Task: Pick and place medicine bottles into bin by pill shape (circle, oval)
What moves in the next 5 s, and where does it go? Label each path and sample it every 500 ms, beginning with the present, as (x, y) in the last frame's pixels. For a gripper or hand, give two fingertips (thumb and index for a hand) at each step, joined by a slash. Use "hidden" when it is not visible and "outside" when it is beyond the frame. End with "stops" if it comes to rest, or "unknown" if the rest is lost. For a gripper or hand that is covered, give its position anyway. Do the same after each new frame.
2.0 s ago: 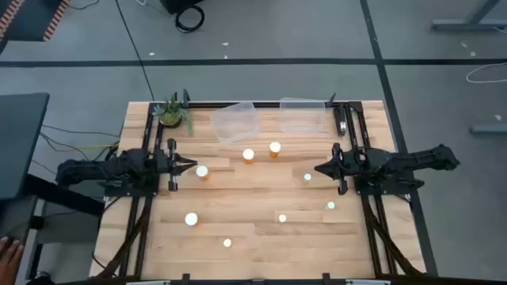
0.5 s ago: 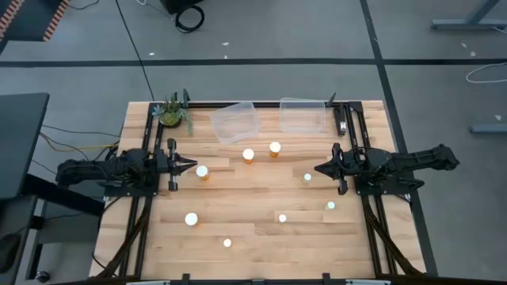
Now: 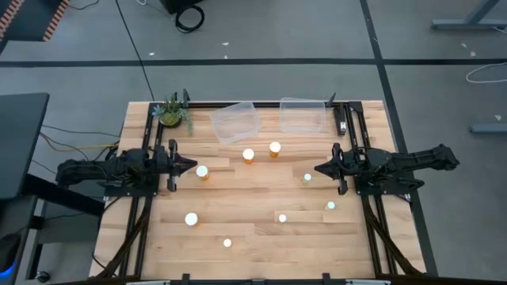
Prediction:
robot's left gripper: (198, 162)/(198, 163) (198, 164)/(198, 164) (197, 170)/(198, 171) (196, 168)/(199, 173) (191, 169)/(196, 180) (194, 168)/(199, 181) (200, 166)/(204, 179) (202, 167)/(205, 178) (202, 168)/(204, 178) (208, 164)/(211, 174) (220, 151)/(222, 162)

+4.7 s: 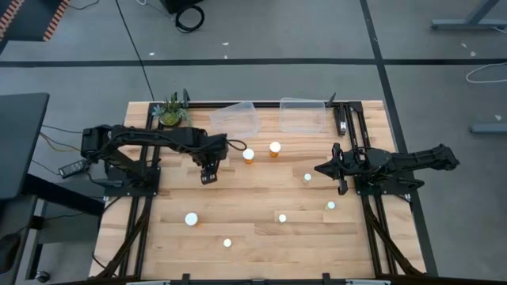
human hand: outside outside outside outside outside (225, 281)/(214, 270) (222, 281)/(211, 270) (217, 281)/(205, 270) (213, 281)/(200, 268) stops
robot's left gripper: (213, 161)/(214, 171) (223, 142)/(225, 152) (224, 130)/(227, 140) (229, 131)/(231, 141) (235, 120)/(238, 129) (238, 115)/(241, 123) (236, 115)/(240, 123) (224, 119)/(227, 127) stops

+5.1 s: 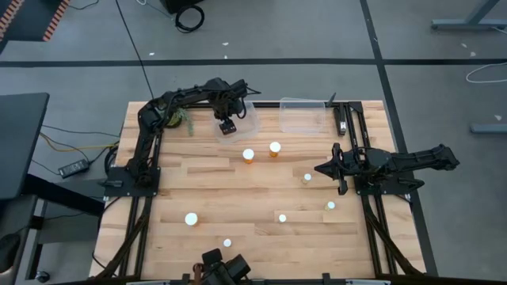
robot's left gripper: (222, 119)/(226, 129) (221, 113)/(225, 125) (227, 124)/(231, 135) (243, 143)/(242, 155) (251, 149)/(249, 161) (252, 148)/(249, 162) (249, 146)/(247, 161) (251, 148)/(249, 162) (252, 151)/(251, 164) stops

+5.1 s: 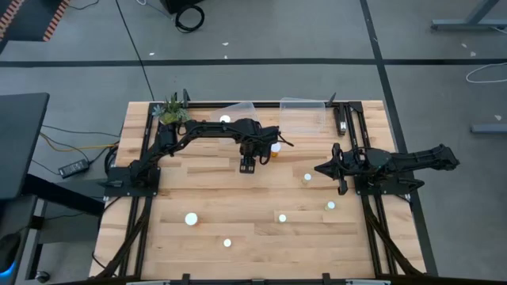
robot's left gripper: (250, 155)/(249, 163) (250, 155)/(249, 163) (250, 155)/(248, 163) (248, 151)/(247, 159) (248, 149)/(247, 157) (244, 135)/(245, 143) (248, 115)/(250, 123) (244, 114)/(246, 122) (239, 114)/(242, 122) (239, 115)/(241, 124) (242, 109)/(245, 120)

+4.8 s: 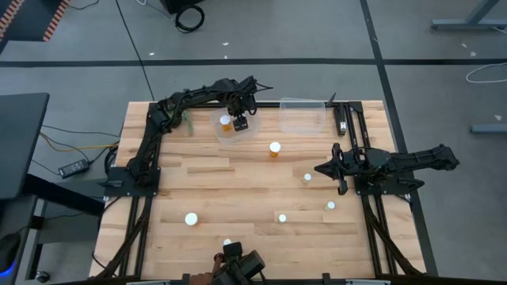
robot's left gripper: (239, 113)/(242, 123) (241, 108)/(244, 120) (246, 125)/(247, 136) (240, 144)/(241, 154) (245, 152)/(245, 162) (259, 146)/(260, 156) (266, 141)/(267, 155) (275, 142)/(276, 156) stops

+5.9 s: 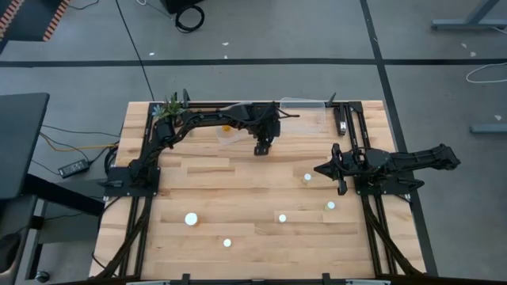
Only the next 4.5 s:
human hand: outside outside outside outside (237, 283)/(225, 272) (235, 283)/(223, 273) (233, 283)/(221, 274) (233, 283)/(220, 273) (231, 283)/(217, 274) (228, 283)/(215, 276)
robot's left gripper: (271, 136)/(271, 145) (267, 136)/(267, 145) (262, 125)/(263, 134) (248, 115)/(251, 124) (249, 115)/(252, 124) (248, 118)/(250, 127) (245, 120)/(248, 129) (244, 120)/(247, 130) (244, 115)/(247, 126) (244, 112)/(248, 123)

